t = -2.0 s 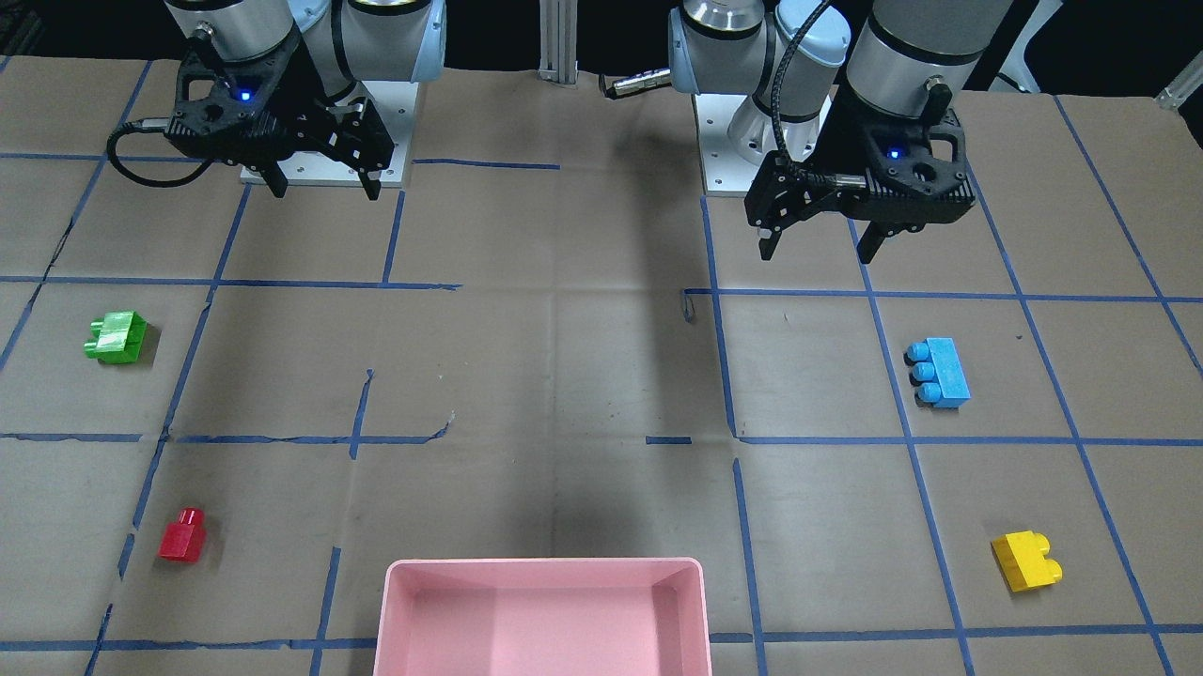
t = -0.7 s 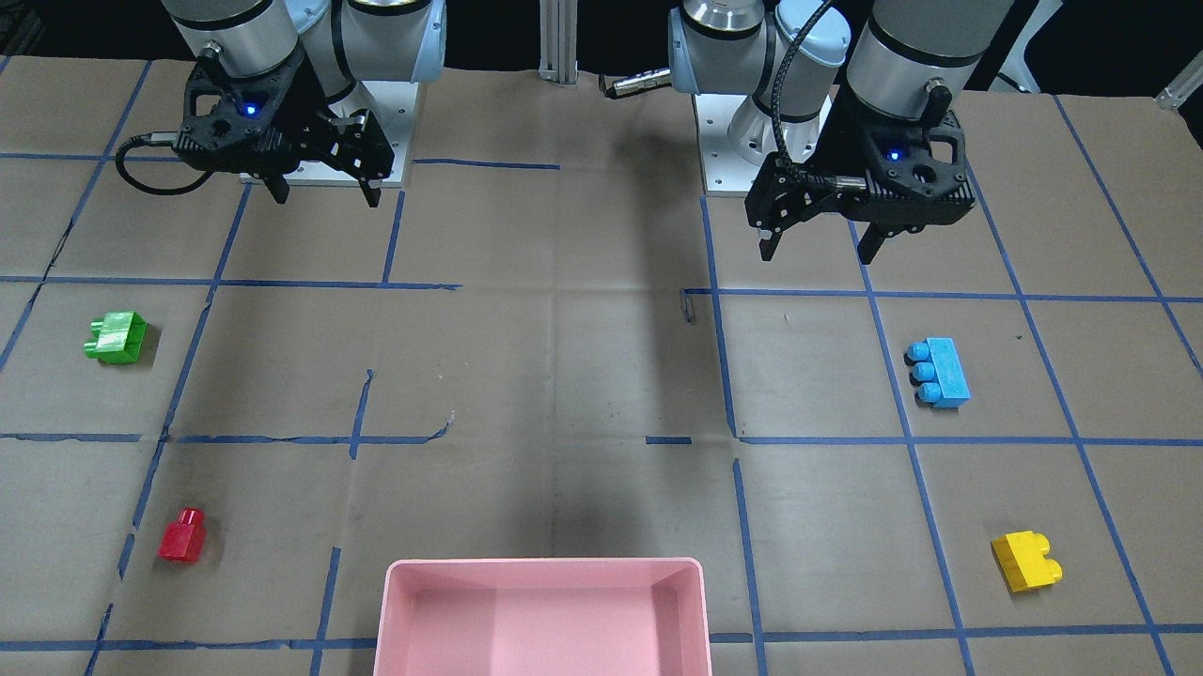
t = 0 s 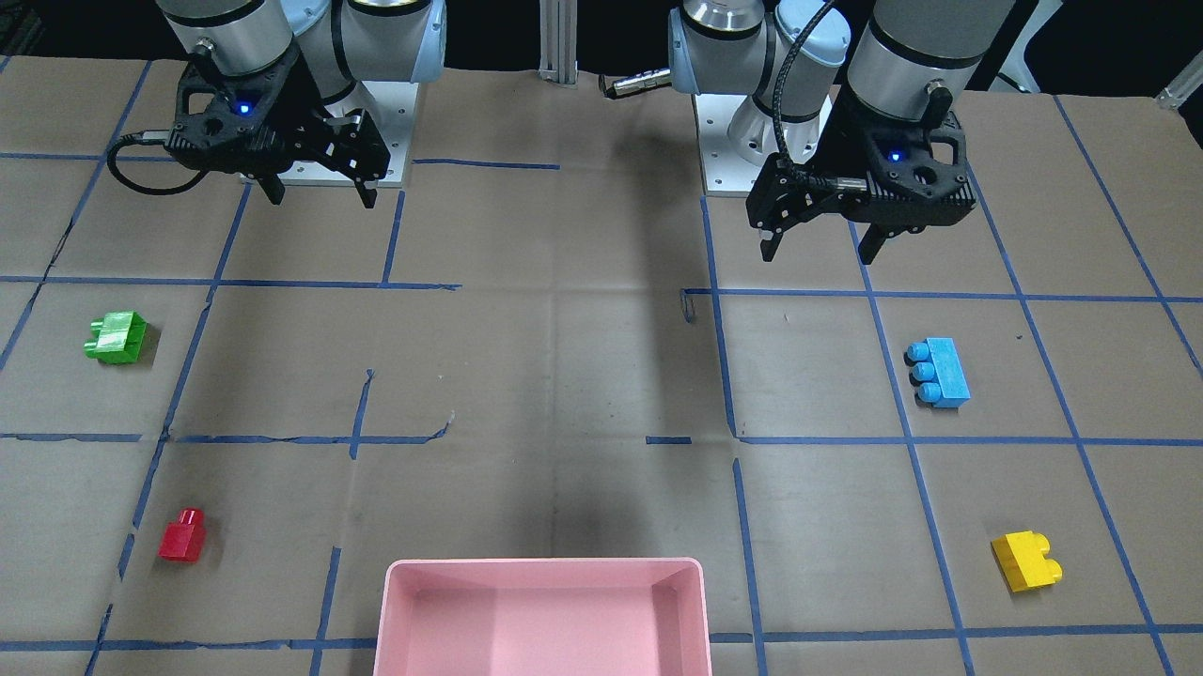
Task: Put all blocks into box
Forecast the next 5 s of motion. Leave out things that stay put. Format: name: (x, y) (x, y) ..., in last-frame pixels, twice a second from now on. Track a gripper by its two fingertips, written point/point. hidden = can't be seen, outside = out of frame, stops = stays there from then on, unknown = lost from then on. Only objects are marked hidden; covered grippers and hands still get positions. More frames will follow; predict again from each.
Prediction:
robot's left gripper: (855, 262)/(766, 259) (860, 263)/(772, 261) (957, 270)/(874, 270) (1059, 259)/(986, 259) (1040, 264)/(977, 263) (1006, 300)/(946, 301) (982, 347)/(926, 348) (957, 367)/(904, 367) (952, 375)/(899, 374) (964, 382)/(911, 383) (960, 387)/(916, 387)
robot's right gripper: (372, 206)/(287, 202) (370, 206)/(286, 201) (368, 207)/(284, 202) (336, 210)/(251, 204) (215, 216)/(129, 205) (129, 234)/(58, 212) (71, 316)/outside (87, 332)/(4, 333) (108, 344)/(33, 348) (140, 341)/(72, 345) (136, 342)/(72, 344)

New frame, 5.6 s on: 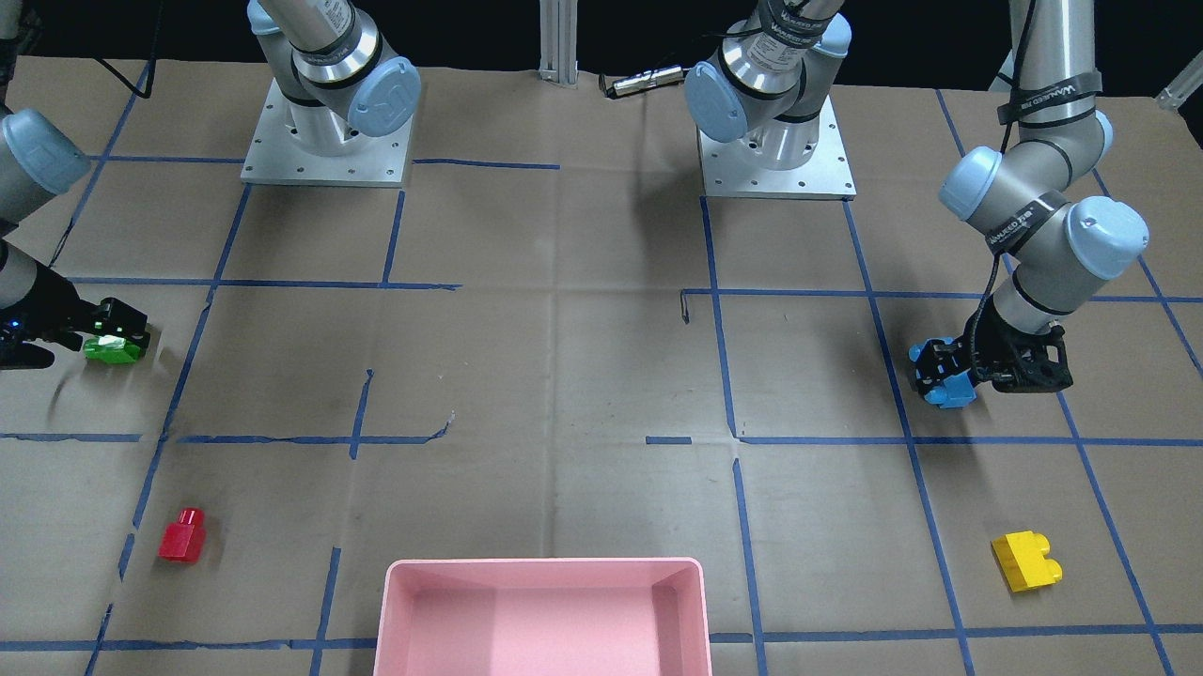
green block: (117, 340) (117, 339) (93, 363) (56, 403) (19, 443) (104, 499) (279, 568) (454, 637) (543, 668) hidden hidden
blue block: (944, 374) (1003, 386) (943, 433) (816, 499) (688, 565) (635, 601) (638, 615) (641, 629) stops
robot's left gripper: (957, 389)/(920, 389) (1008, 407)/(967, 406) (1073, 434)/(1023, 432) (925, 506)/(865, 508) (708, 584)/(647, 589) (663, 628)/(602, 632) (685, 633)/(596, 641) (838, 612)/(740, 624) (1028, 601)/(933, 602) (1120, 561)/(1041, 560) (1146, 533)/(1078, 523)
robot's right gripper: (145, 343)/(83, 345) (147, 340)/(93, 342) (133, 340)/(90, 341) (65, 344)/(16, 345) outside (109, 546)/(46, 577) (284, 606)/(222, 642) (493, 618)/(436, 654) (581, 662)/outside (588, 647)/outside (411, 607)/(313, 654)

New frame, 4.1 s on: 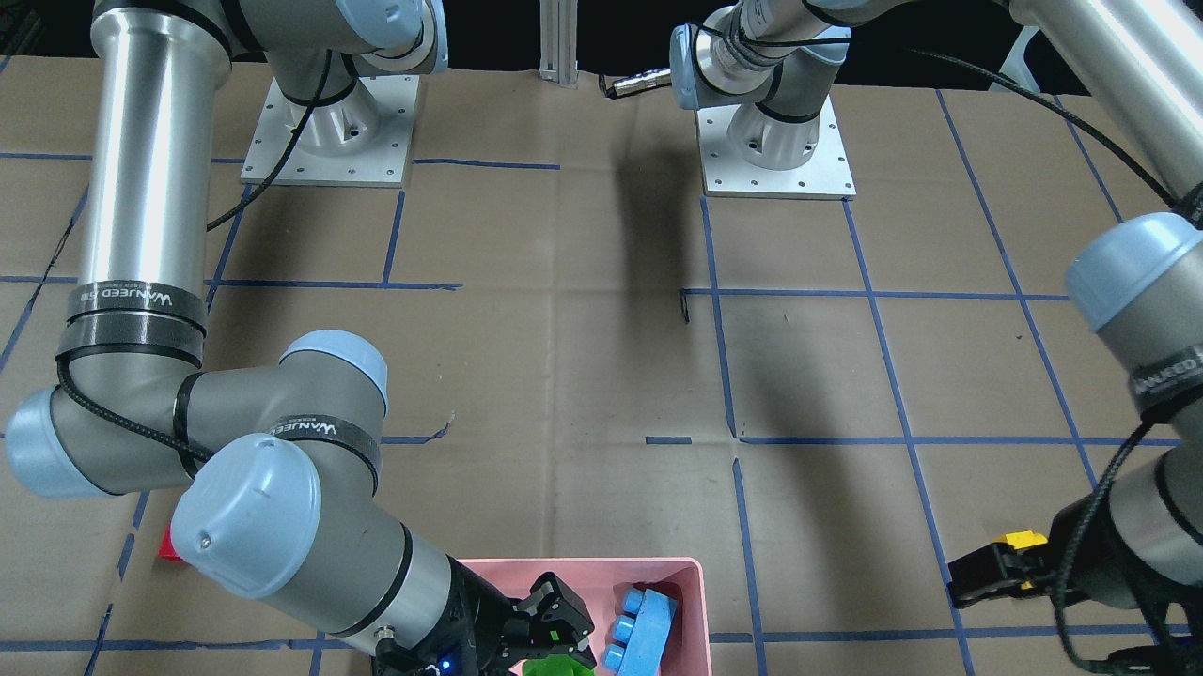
red block: (182, 537) hidden hidden (182, 537) (182, 537) (182, 537) (182, 537) (179, 535) (174, 530) (204, 537) (273, 556)
yellow block: (1026, 560) (1026, 560) (1026, 560) (1026, 560) (1027, 558) (1027, 557) (1028, 555) (1029, 553) (1031, 553) (1055, 570) (1104, 607)
robot's left gripper: (1045, 597)/(954, 597) (1131, 553)/(1054, 550) (1140, 536)/(1072, 526) (1075, 570)/(1006, 563) (1085, 578)/(1015, 573) (1080, 568)/(1013, 564) (1065, 560)/(999, 556) (1051, 552)/(987, 549) (1050, 555)/(998, 552) (1068, 564)/(1023, 561) (1148, 607)/(1091, 602)
robot's right gripper: (587, 659)/outside (576, 648)/outside (359, 589)/(258, 631) (174, 510)/(67, 528) (172, 510)/(81, 516) (203, 536)/(120, 540) (221, 541)/(144, 545) (204, 547)/(165, 550) (212, 540)/(184, 542) (163, 539)/(132, 542) (204, 565)/(172, 571)

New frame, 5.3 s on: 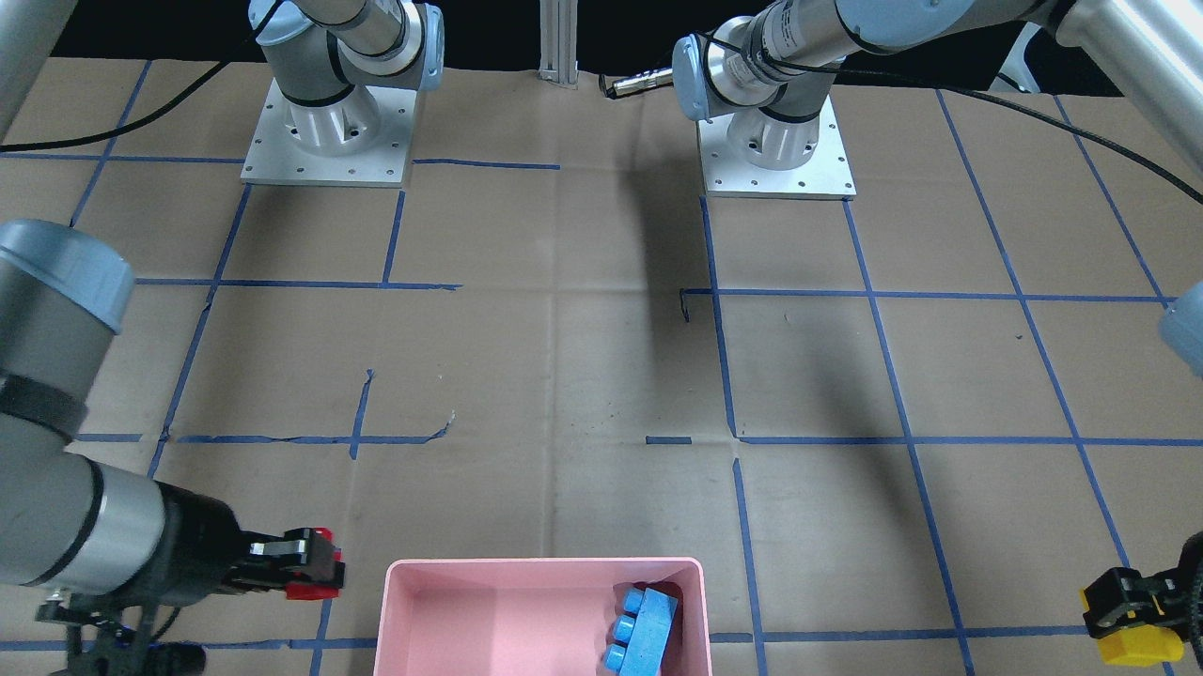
red block: (312, 567) (429, 611) (476, 628) hidden hidden hidden hidden hidden hidden hidden hidden
yellow block: (1132, 627) (973, 648) (829, 666) hidden hidden hidden hidden (573, 663) stops
robot's left gripper: (1149, 634)/(1085, 628) (1015, 661)/(952, 666) outside outside (709, 674)/outside outside outside (830, 605)/(728, 607) (864, 431)/(769, 425) (862, 353)/(770, 347) (861, 327)/(769, 321)
robot's right gripper: (341, 580)/(311, 585) (484, 630)/(456, 636) (510, 637)/(450, 656) (504, 637)/(432, 659) (493, 637)/(420, 661) (352, 654)/(276, 671) (173, 607)/(75, 615) (217, 473)/(107, 481) (304, 353)/(204, 356) (322, 322)/(225, 326) (340, 275)/(241, 280)

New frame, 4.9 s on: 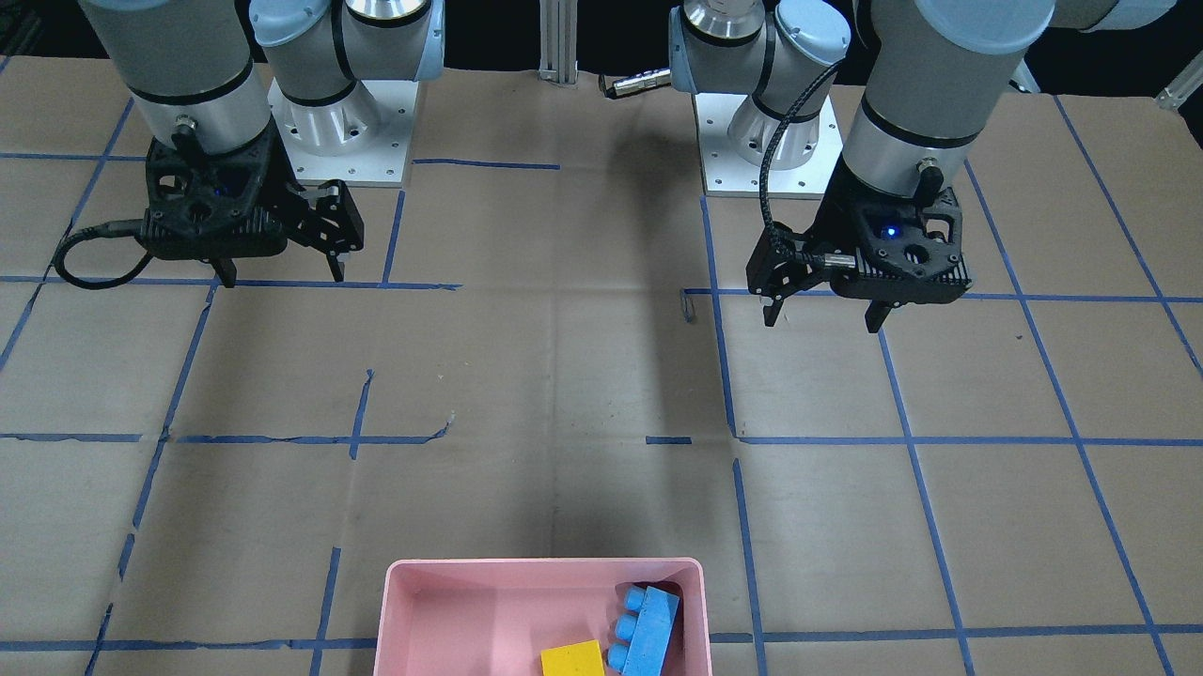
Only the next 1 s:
robot's right gripper: (339, 281)/(240, 286) (340, 243)/(240, 248) (321, 242)/(218, 245)

